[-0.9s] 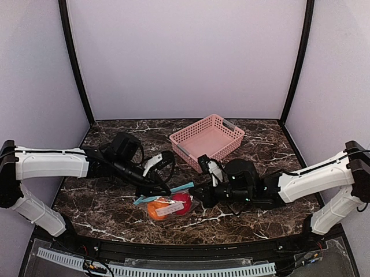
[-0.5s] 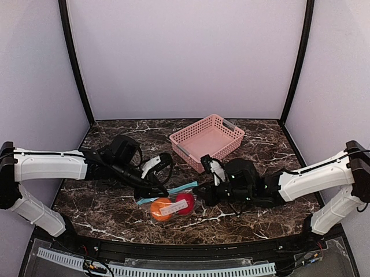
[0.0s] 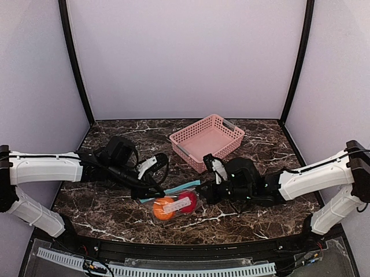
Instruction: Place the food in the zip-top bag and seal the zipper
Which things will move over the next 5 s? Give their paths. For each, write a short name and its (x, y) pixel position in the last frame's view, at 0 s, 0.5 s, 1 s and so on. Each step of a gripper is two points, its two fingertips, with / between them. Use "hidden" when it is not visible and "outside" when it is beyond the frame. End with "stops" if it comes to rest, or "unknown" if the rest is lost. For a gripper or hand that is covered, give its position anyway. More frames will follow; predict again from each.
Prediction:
clear zip-top bag with blue zipper: (173, 201) (177, 200) (179, 198) (182, 197) (184, 196) stops
orange fruit: (164, 208) (168, 206) (170, 205) (173, 204) (175, 203) (176, 201) (176, 198) (176, 195) (176, 197) stops
red fruit: (187, 202) (191, 199) (193, 198) (196, 197) (198, 196) (198, 196) (198, 195) (197, 195) (197, 196) stops
left gripper: (165, 194)/(164, 196) (162, 194)/(161, 197) (162, 194)/(161, 197) (162, 193)/(161, 196) (162, 193)/(161, 196) (158, 188)/(156, 191) (153, 180)/(150, 184) (149, 172)/(144, 176) (116, 156)/(113, 162) (91, 159)/(94, 168) (90, 161)/(93, 170)
right gripper: (196, 188)/(197, 190) (199, 185)/(200, 188) (202, 184)/(202, 187) (205, 183)/(206, 186) (207, 182)/(207, 185) (208, 180)/(210, 185) (210, 176)/(213, 183) (211, 173)/(216, 182) (245, 156)/(250, 165) (267, 153)/(270, 165) (273, 159)/(274, 170)

